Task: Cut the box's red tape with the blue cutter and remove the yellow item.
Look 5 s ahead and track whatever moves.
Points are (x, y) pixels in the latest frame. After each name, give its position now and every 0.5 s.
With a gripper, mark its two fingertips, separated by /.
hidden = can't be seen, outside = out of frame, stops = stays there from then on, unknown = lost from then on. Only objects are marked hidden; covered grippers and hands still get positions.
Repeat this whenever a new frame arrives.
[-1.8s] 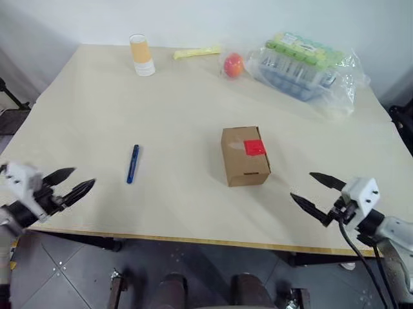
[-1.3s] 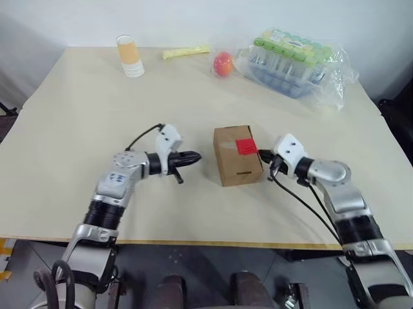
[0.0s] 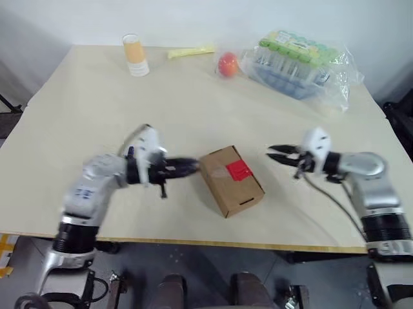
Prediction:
cardboard box with red tape: (231, 181) (232, 181) (233, 182) (236, 182) (239, 182) (239, 182) (243, 181) stops
blue cutter: (128, 167) (129, 167) (130, 166) (133, 166) (138, 165) (137, 165) (176, 190) (214, 214) (230, 224) stops
left gripper: (199, 162)/(199, 167) (153, 146)/(165, 154) (123, 157)/(146, 158) (111, 165)/(139, 164) (126, 169)/(149, 169) (135, 171)/(140, 171) (171, 192)/(174, 194) (206, 212)/(207, 217) (221, 221)/(221, 226) stops
right gripper: (268, 147)/(266, 154) (281, 147)/(275, 167) (278, 158)/(270, 188) (277, 165)/(267, 199) (279, 165)/(268, 196) (273, 162)/(263, 188) (262, 187)/(257, 204) (251, 213)/(250, 219) (247, 220)/(247, 224) (252, 222)/(252, 225) (245, 225)/(245, 228)

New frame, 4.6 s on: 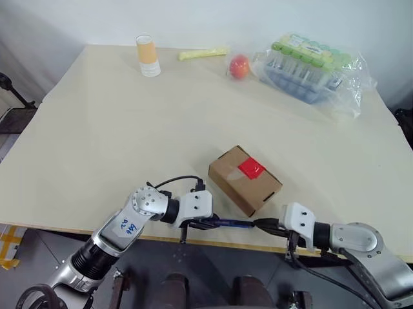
blue cutter: (230, 223) (229, 222) (229, 221) (221, 219) (235, 182) (233, 181) (233, 180) (230, 179) (235, 175) (236, 174) (228, 176)
left gripper: (220, 220)/(220, 225) (220, 219)/(220, 224) (219, 218)/(219, 223) (206, 211)/(205, 218) (218, 174)/(217, 183) (223, 174)/(222, 183) (223, 174)/(222, 183) (214, 163)/(217, 183) (171, 156)/(176, 170) (169, 158)/(171, 168) (206, 158)/(208, 183)
right gripper: (253, 221)/(253, 224) (244, 226)/(244, 229) (234, 231)/(234, 234) (261, 211)/(261, 230) (259, 176)/(247, 192) (251, 176)/(245, 184) (250, 178)/(245, 184) (249, 178)/(245, 183) (255, 174)/(250, 179) (255, 172)/(250, 178) (245, 174)/(241, 179)

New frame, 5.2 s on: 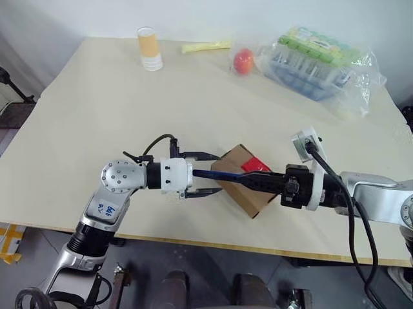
blue cutter: (225, 176) (220, 190) (200, 217) (213, 225) (213, 226) (212, 225) (213, 220) (214, 218) (215, 216) (216, 217) (224, 221)
left gripper: (221, 158)/(223, 189) (218, 185)/(218, 194) (192, 211)/(192, 222) (205, 221)/(205, 232) (206, 221)/(206, 232) (205, 220)/(205, 231) (206, 216)/(206, 225) (207, 208)/(207, 223) (210, 203)/(210, 220) (212, 211)/(211, 222) (219, 218)/(219, 224)
right gripper: (241, 174)/(237, 180) (237, 187)/(233, 192) (282, 190)/(277, 209) (243, 223)/(243, 225) (230, 223)/(230, 227) (228, 223)/(228, 227) (225, 225)/(223, 229) (233, 230)/(232, 233) (237, 232)/(237, 234) (233, 224)/(232, 227) (231, 220)/(231, 223)

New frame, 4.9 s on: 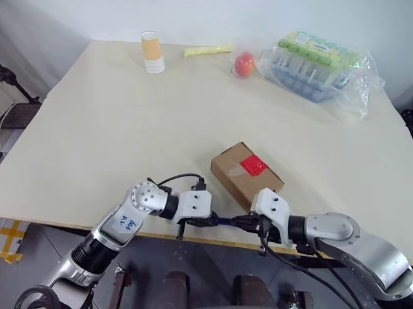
blue cutter: (223, 221) (227, 222) (227, 222) (227, 222) (226, 221) (219, 209) (228, 181) (230, 175) (228, 176) (226, 176) (254, 164)
left gripper: (219, 218)/(218, 224) (222, 218)/(221, 225) (222, 218)/(221, 225) (222, 218)/(221, 225) (223, 218)/(222, 225) (213, 204)/(211, 211) (221, 175)/(219, 184) (224, 171)/(222, 180) (224, 173)/(223, 181) (210, 162)/(212, 182) (194, 156)/(195, 163)
right gripper: (230, 220)/(230, 223) (234, 221)/(234, 225) (234, 221)/(234, 225) (231, 220)/(231, 224) (228, 221)/(228, 225) (247, 200)/(244, 215) (240, 187)/(227, 200) (239, 178)/(225, 187) (239, 175)/(229, 182) (239, 176)/(231, 181) (265, 164)/(259, 169)

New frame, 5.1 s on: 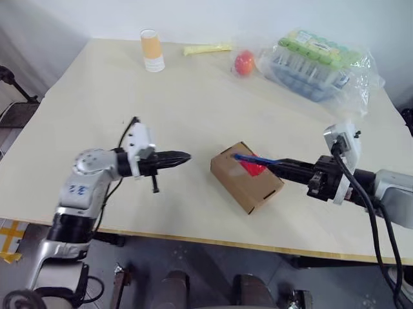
blue cutter: (261, 161) (268, 154) (272, 147) (272, 152) (279, 153) (286, 157) (286, 158) (285, 160) (288, 168) (290, 171) (291, 175)
left gripper: (190, 155)/(191, 158) (217, 154)/(218, 157) (239, 153)/(239, 156) (239, 154)/(239, 158) (242, 154)/(242, 158) (247, 156)/(247, 159) stops
right gripper: (271, 162)/(266, 166) (275, 153)/(270, 158) (277, 145)/(272, 151) (276, 149)/(271, 155) (285, 150)/(280, 156) (301, 153)/(295, 163) (303, 154)/(296, 165) (302, 157)/(294, 169) (308, 169)/(299, 182) (310, 173)/(300, 186) (311, 182)/(301, 194)

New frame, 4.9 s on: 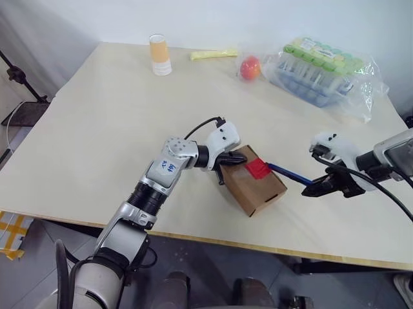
cardboard box with red tape: (250, 180) (250, 180) (250, 180) (250, 180) (250, 180) (246, 179) (239, 180) (230, 185) (220, 189) (217, 192) (215, 194)
blue cutter: (291, 175) (291, 177) (294, 181) (300, 187) (316, 173) (331, 161) (330, 164) (323, 164) (315, 165) hidden (312, 164)
left gripper: (247, 158)/(247, 161) (247, 158)/(247, 161) (247, 158)/(247, 161) (247, 157)/(247, 160) (248, 160)/(248, 163) (225, 161)/(225, 164) (203, 175)/(203, 178) (199, 188)/(199, 191) (196, 201)/(196, 205) (192, 189)/(192, 192) (208, 179)/(208, 182)
right gripper: (311, 182)/(301, 194) (311, 185)/(301, 197) (315, 189)/(305, 201) (322, 196)/(313, 210) (337, 185)/(327, 197) (342, 175)/(334, 181) (323, 179)/(318, 182) (286, 188)/(283, 191) (249, 197)/(248, 200) (254, 187)/(251, 193) (253, 178)/(243, 187)

